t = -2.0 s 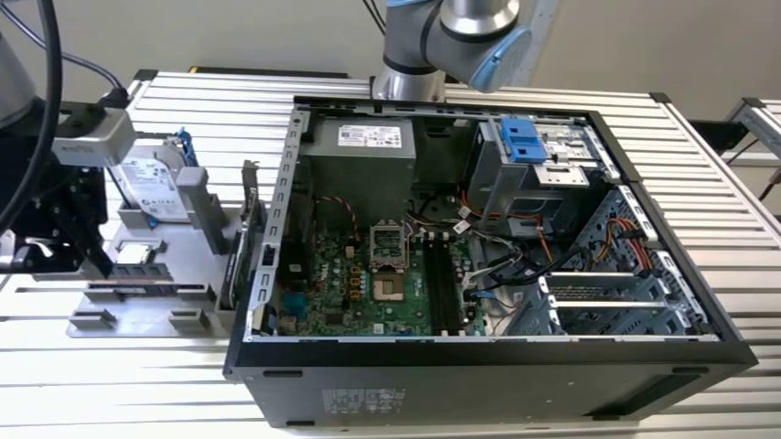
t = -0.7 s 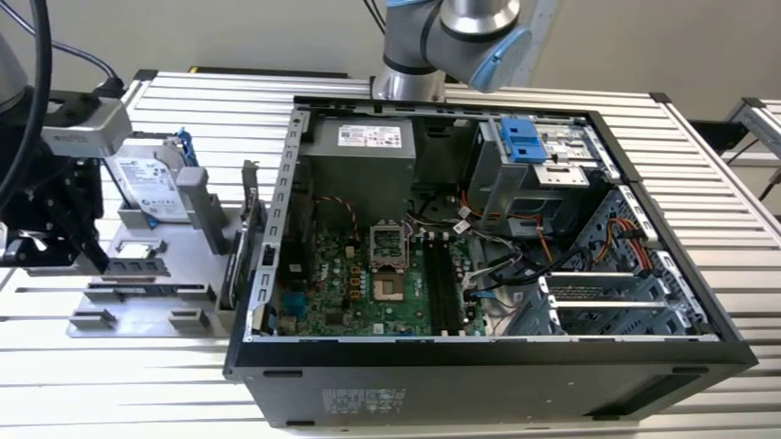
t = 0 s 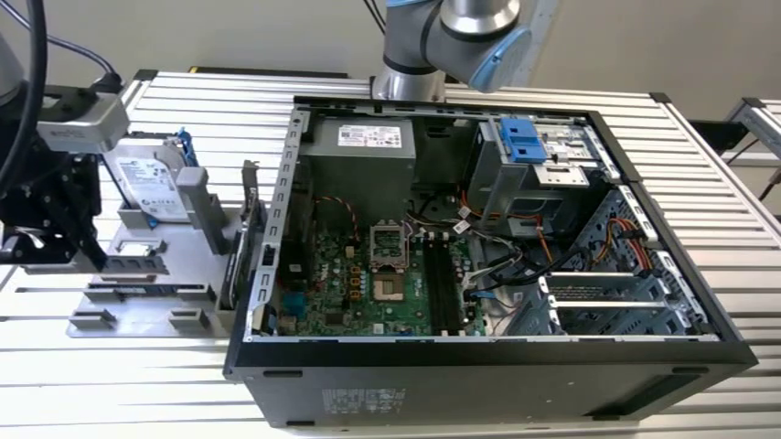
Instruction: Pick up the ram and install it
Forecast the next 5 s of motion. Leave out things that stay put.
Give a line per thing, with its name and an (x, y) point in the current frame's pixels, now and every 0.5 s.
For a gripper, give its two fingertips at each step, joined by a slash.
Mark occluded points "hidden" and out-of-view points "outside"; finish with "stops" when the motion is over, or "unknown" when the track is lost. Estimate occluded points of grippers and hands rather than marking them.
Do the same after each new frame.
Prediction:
blue RAM stick: (94, 266) (92, 264) (91, 262) (90, 261) (88, 259) (87, 257) (85, 256) (84, 254) (82, 252) stops
gripper: (95, 267)/(95, 267) (94, 265)/(94, 265) (92, 264)/(92, 264) (91, 262)/(91, 262) (89, 260)/(89, 260) (88, 259)/(88, 259) (87, 257)/(87, 257) (85, 256)/(85, 256) stops

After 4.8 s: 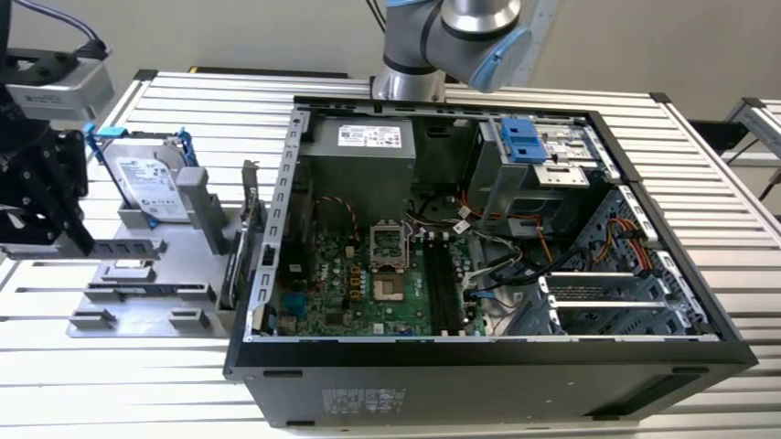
blue RAM stick: (79, 250) (78, 249) (77, 247) (75, 246) (74, 244) (72, 243) (71, 242) (69, 240) stops
gripper: (81, 252)/(81, 252) (80, 250)/(80, 250) (79, 249)/(79, 249) (78, 248)/(78, 248) (77, 247)/(77, 247) (76, 246)/(76, 246) (74, 243)/(74, 243) (73, 242)/(73, 242) stops

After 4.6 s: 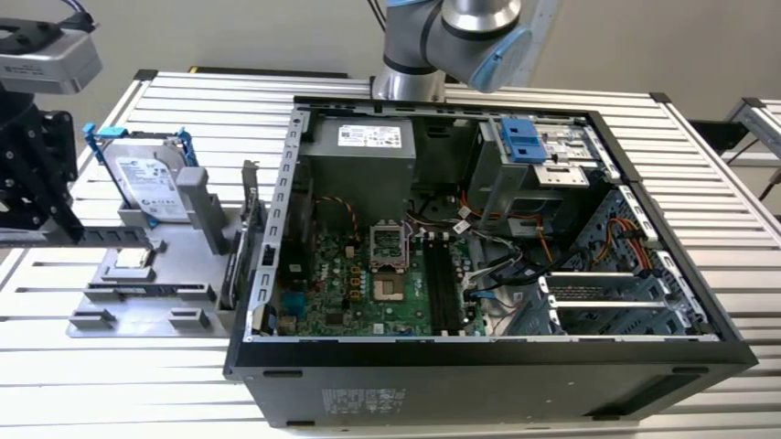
blue RAM stick: (66, 238) (64, 236) (63, 235) (61, 233) (60, 231) (58, 230) (56, 228) (54, 226) (52, 224) (49, 221) (47, 219)
gripper: (71, 239)/(71, 239) (70, 238)/(70, 238) (69, 237)/(69, 237) (67, 235)/(67, 235) (65, 234)/(65, 234) (63, 232)/(63, 232) (61, 230)/(61, 230) (59, 228)/(59, 228) (57, 225)/(57, 225) stops

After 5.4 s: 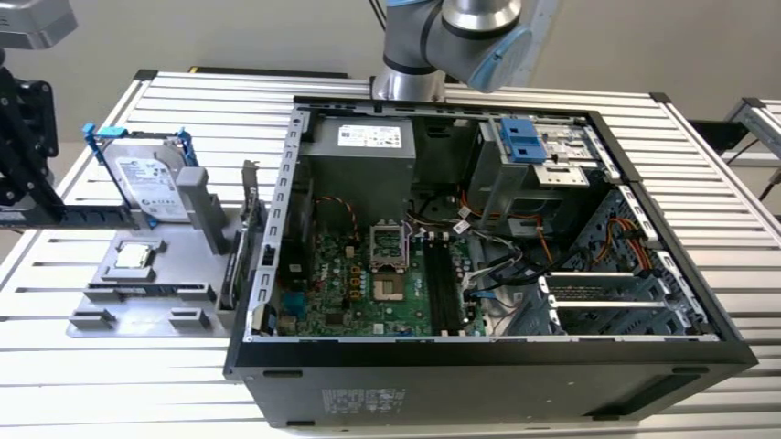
blue RAM stick: (45, 218) (43, 216) (42, 214) (40, 212) (39, 211) (38, 210) (37, 209) (36, 208) (41, 207) (50, 207) (59, 207)

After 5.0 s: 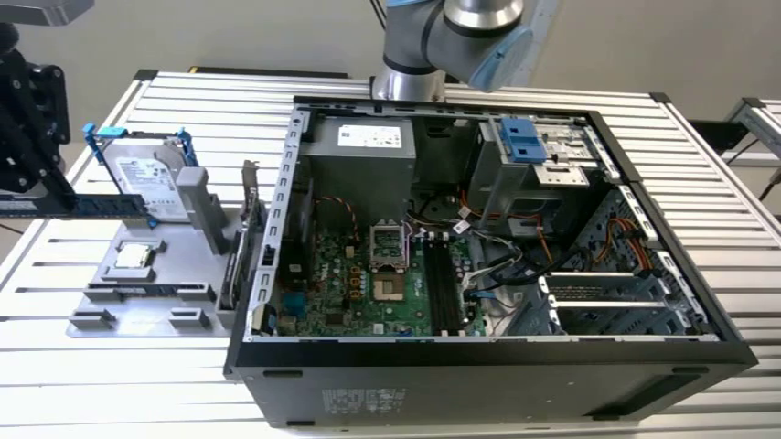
blue RAM stick: (59, 207) (73, 207) (87, 207) (98, 207) (107, 207) (115, 207) (120, 207) (124, 207) (130, 207) (138, 207) (146, 207)
gripper: (63, 209)/(63, 209) (77, 209)/(77, 209) (88, 209)/(88, 209) (99, 209)/(99, 209) (108, 209)/(108, 209) (116, 209)/(116, 209) (123, 209)/(123, 209) (128, 209)/(128, 209) (133, 209)/(133, 209) (140, 209)/(140, 209) (148, 209)/(148, 209)

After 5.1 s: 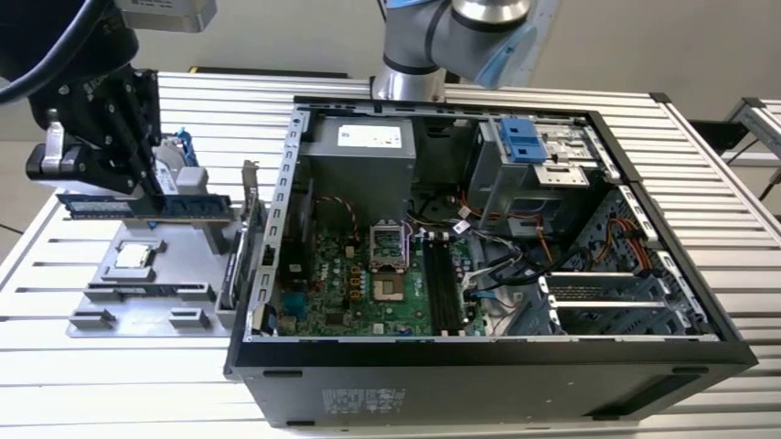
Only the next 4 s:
blue RAM stick: (148, 207) (157, 207) (165, 207) (172, 207) (179, 207) (186, 208) (194, 208) (201, 208) (207, 209)
gripper: (150, 209)/(150, 209) (159, 210)/(159, 210) (169, 210)/(169, 210) (178, 210)/(178, 210) (185, 210)/(185, 210) (192, 210)/(192, 210) (199, 210)/(199, 210) (207, 210)/(207, 210) (214, 210)/(214, 210)

